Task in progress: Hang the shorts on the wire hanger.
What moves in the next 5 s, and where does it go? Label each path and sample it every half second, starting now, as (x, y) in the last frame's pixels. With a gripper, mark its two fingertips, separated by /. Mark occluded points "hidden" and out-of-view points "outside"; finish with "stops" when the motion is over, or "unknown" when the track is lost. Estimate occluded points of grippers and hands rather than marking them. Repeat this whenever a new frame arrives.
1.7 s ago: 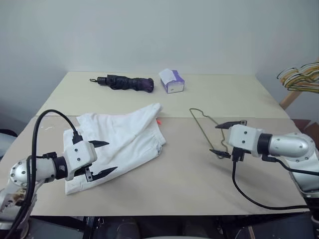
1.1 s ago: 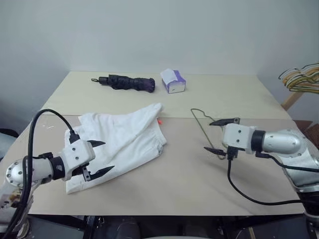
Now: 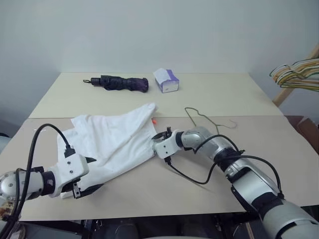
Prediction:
white shorts: (108, 145) (108, 145) (110, 145) (126, 152) (141, 159) (135, 50) (134, 121) (133, 150) (132, 155) stops
green wire hanger: (209, 130) (209, 130) (209, 130) (210, 131) (211, 131) (210, 130) (202, 127) (209, 130) stops
left gripper: (97, 160)/(104, 184) (87, 171)/(93, 187) (81, 182)/(83, 188) (88, 176)/(89, 180) (95, 170)/(95, 172) outside (81, 148)/(81, 151) (82, 198)/(81, 208) (92, 172)/(93, 195) (114, 137)/(119, 164) (121, 128)/(131, 152)
right gripper: (151, 138)/(155, 149) (153, 140)/(155, 147) (156, 142)/(156, 145) (168, 152)/(169, 155) (181, 162)/(182, 165) (201, 23)/(202, 25) (176, 121)/(177, 124) (178, 159)/(181, 166) (190, 146)/(189, 159) (208, 120)/(198, 132) (207, 129)/(200, 137)

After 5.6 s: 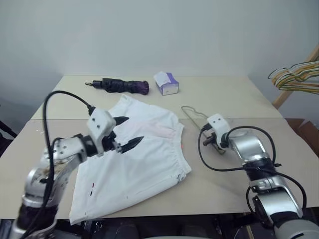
green wire hanger: (208, 126) (183, 106) (155, 98) (154, 98) (142, 91) (135, 86) (134, 81) (134, 82) (136, 81) (139, 80) (141, 80)
left gripper: (129, 118)/(144, 136) (140, 102)/(149, 109) (144, 87)/(146, 88) (141, 91)/(143, 92) (128, 84)/(130, 85) (120, 81)/(121, 83) (117, 77)/(119, 80) (117, 78)/(119, 81) (119, 77)/(121, 80) (121, 76)/(122, 78) (123, 76)/(124, 79)
right gripper: (204, 141)/(203, 143) (187, 131)/(187, 133) (167, 128)/(167, 130) (167, 126)/(166, 129) (187, 122)/(180, 135) (193, 133)/(190, 147) (190, 141)/(191, 155) (190, 142)/(191, 156) (184, 138)/(185, 153) (176, 133)/(177, 148) (168, 138)/(169, 150)

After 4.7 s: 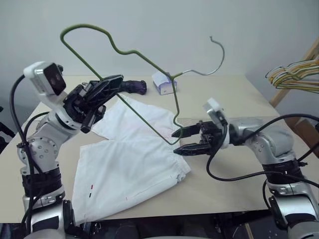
green wire hanger: (140, 80) (142, 81) (146, 78) (191, 87) (218, 148) (215, 151) (208, 150) (197, 143) (189, 135) (180, 126) (167, 128)
left gripper: (122, 75)/(123, 78) (124, 77)/(125, 79) (128, 81)/(132, 89) (128, 121)/(140, 133) (133, 137)/(141, 155) (133, 137)/(142, 155) (133, 139)/(142, 157) (135, 139)/(144, 157) (135, 138)/(144, 156) (135, 137)/(144, 156) (122, 91)/(133, 115)
right gripper: (171, 135)/(173, 151) (166, 139)/(166, 149) (166, 141)/(166, 143) (193, 141)/(193, 143) (228, 185)/(228, 187) (226, 186)/(227, 188) (225, 189)/(225, 191) (216, 178)/(216, 180) (208, 168)/(208, 170) (200, 158)/(200, 160) (195, 146)/(195, 148)

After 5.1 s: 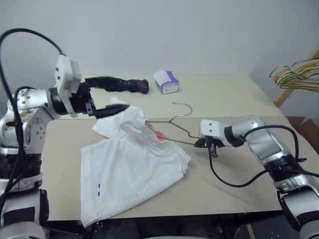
white shorts: (132, 159) (131, 159) (127, 160) (126, 160) (119, 157) (116, 157) (119, 156) (136, 155) (145, 154) (152, 148) (152, 148)
green wire hanger: (164, 129) (155, 131) (152, 130) (149, 124) (142, 107) (142, 104) (142, 103) (143, 112) (144, 118) (147, 117) (147, 116)
left gripper: (119, 80)/(130, 105) (132, 117)/(127, 139) (130, 122)/(134, 131) (127, 118)/(131, 125) (120, 105)/(124, 111) (119, 103)/(124, 109) (118, 102)/(122, 109) (116, 109)/(120, 117) (118, 115)/(122, 121) (122, 113)/(126, 118) (122, 111)/(126, 117)
right gripper: (194, 144)/(194, 146) (188, 142)/(188, 144) (186, 142)/(186, 144) (183, 129)/(182, 136) (206, 123)/(198, 137) (175, 140)/(166, 145) (167, 144)/(166, 146) (188, 131)/(187, 133) (191, 123)/(190, 125) (176, 111)/(176, 113) (176, 112)/(175, 118)

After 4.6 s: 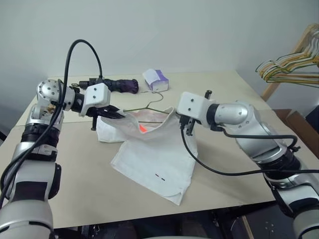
white shorts: (152, 148) (152, 148) (152, 148) (152, 148) (153, 147) (156, 148) (201, 142) (258, 132) (295, 137) (304, 143) (304, 145)
green wire hanger: (147, 115) (147, 116) (147, 117) (148, 117) (150, 116) (162, 113) (226, 106) hidden hidden hidden hidden
left gripper: (122, 111)/(126, 117) (122, 111)/(126, 117) (122, 112)/(126, 118) (122, 112)/(126, 118) (125, 108)/(128, 116) (128, 85)/(134, 106) (129, 81)/(142, 105) (136, 83)/(150, 107) (141, 81)/(154, 106) (142, 82)/(153, 110) (141, 83)/(153, 113)
right gripper: (175, 112)/(175, 115) (176, 112)/(175, 119) (177, 112)/(175, 124) (176, 113)/(173, 125) (176, 118)/(172, 126) (186, 122)/(183, 126) (240, 122)/(237, 126) (295, 116)/(293, 119) outside outside outside

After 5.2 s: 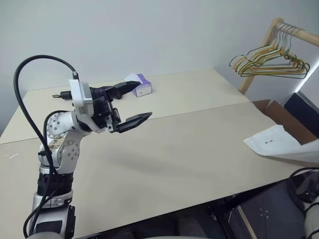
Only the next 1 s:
white shorts: (304, 145) (304, 145) (300, 154)
left gripper: (141, 83)/(153, 113) (141, 79)/(152, 110) (124, 90)/(140, 113)

